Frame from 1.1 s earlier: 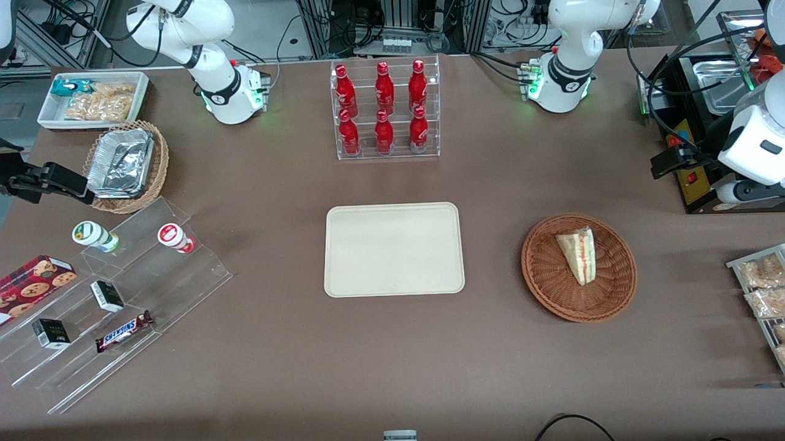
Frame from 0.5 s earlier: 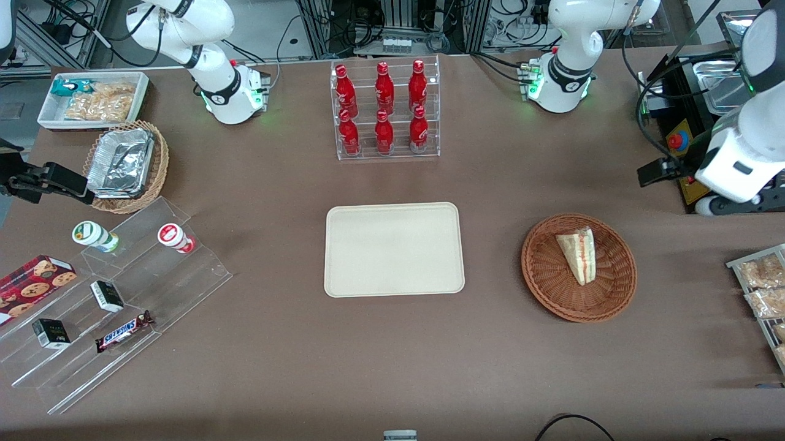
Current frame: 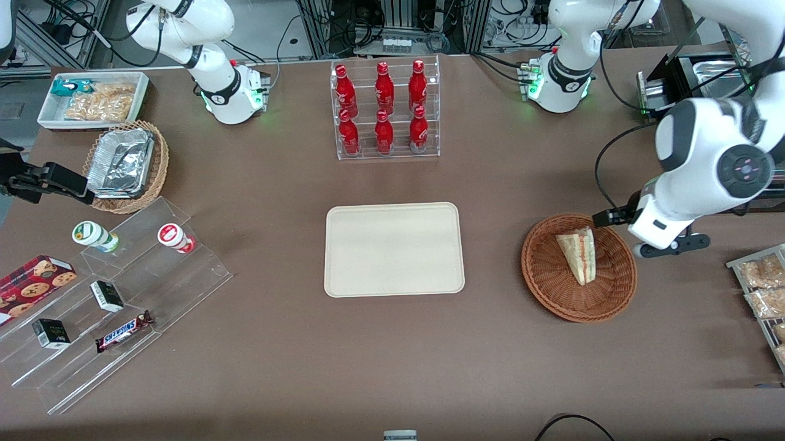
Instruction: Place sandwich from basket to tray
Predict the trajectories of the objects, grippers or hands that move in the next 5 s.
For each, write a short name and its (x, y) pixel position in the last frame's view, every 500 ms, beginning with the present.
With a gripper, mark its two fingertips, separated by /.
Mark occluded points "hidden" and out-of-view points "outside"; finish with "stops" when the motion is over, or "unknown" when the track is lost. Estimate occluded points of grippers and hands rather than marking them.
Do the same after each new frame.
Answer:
wrapped triangular sandwich: (578, 255) (578, 255) (578, 255) (578, 255) (583, 263) (548, 257) (471, 242) (430, 240) (409, 245) (400, 247) (399, 247)
gripper: (600, 224)/(639, 216) (580, 238)/(613, 228) (568, 246)/(599, 233) (568, 244)/(587, 236) (579, 248)/(585, 245) (554, 238)/(560, 237) (467, 215)/(473, 213) (423, 215)/(429, 214) (406, 227)/(413, 225) (397, 231)/(406, 229) (390, 236)/(413, 232)

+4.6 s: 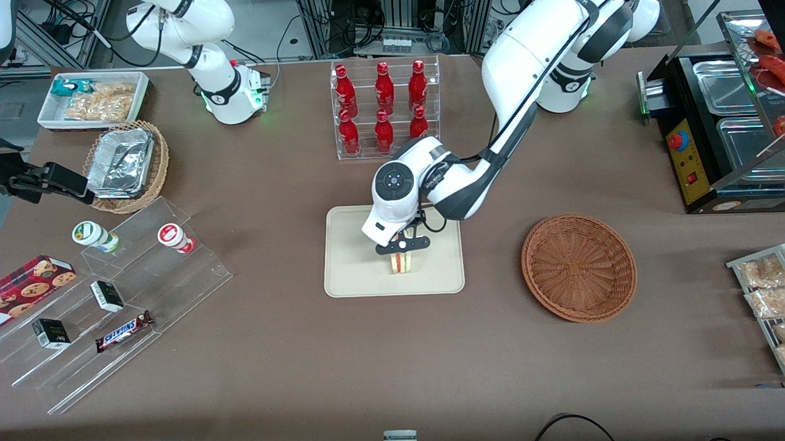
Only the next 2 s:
gripper: (395, 231)/(405, 229) (391, 241)/(418, 236) (425, 252)/(462, 240) (557, 247)/(600, 234) (660, 217)/(707, 208)

